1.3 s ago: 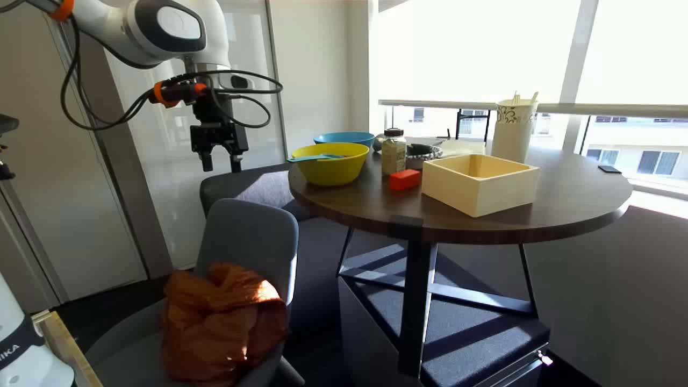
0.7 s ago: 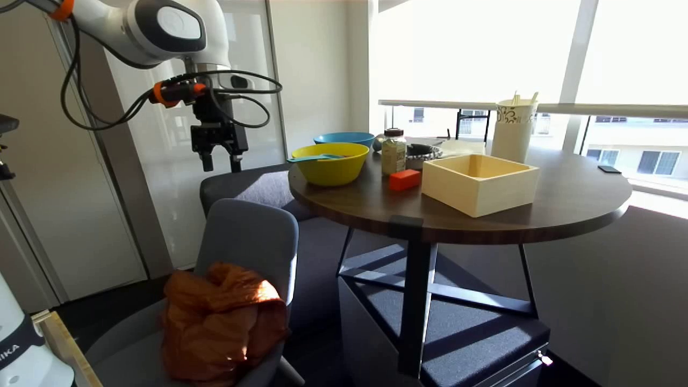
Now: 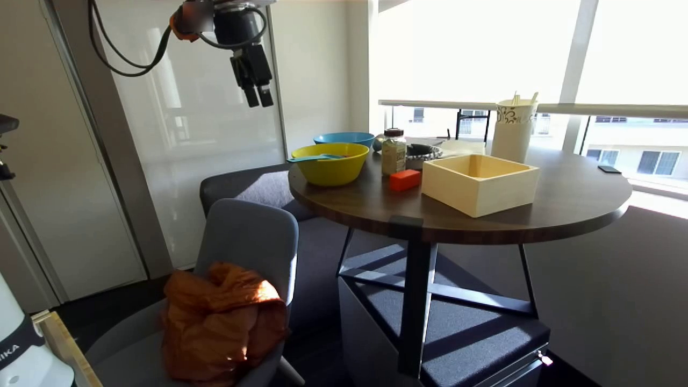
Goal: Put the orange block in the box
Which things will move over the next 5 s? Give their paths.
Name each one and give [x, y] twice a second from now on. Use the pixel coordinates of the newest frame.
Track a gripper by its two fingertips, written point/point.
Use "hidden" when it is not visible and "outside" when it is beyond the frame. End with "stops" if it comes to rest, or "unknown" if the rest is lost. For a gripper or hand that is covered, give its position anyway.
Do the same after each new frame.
orange block: [405, 180] [405, 180] [405, 180] [405, 180] [405, 180] [405, 180] [405, 180] [405, 180] [405, 180] [403, 179] [403, 162]
gripper: [269, 105]/[256, 106] [329, 92]/[310, 91] [368, 122]/[342, 118] [372, 122]/[345, 118] [378, 131]/[351, 127] [391, 152]/[370, 144] [398, 167]/[382, 155] [414, 173]/[395, 160] [415, 181]/[397, 170] [409, 182]/[400, 177] [408, 169]/[400, 165]

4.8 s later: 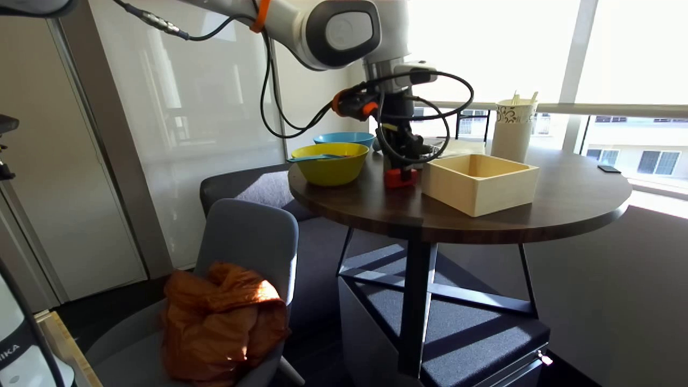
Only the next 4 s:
orange block: [401, 177] [406, 139] [421, 125] [438, 136] [450, 140] [463, 157] [470, 170] [474, 175] hidden
gripper: [406, 180]/[398, 175] [413, 142]/[404, 139] [428, 126]/[419, 124] [443, 139]/[433, 135] [458, 140]/[446, 138] [471, 158]/[459, 155] [479, 173]/[466, 169] [483, 182]/[467, 176] [501, 138]/[464, 132]

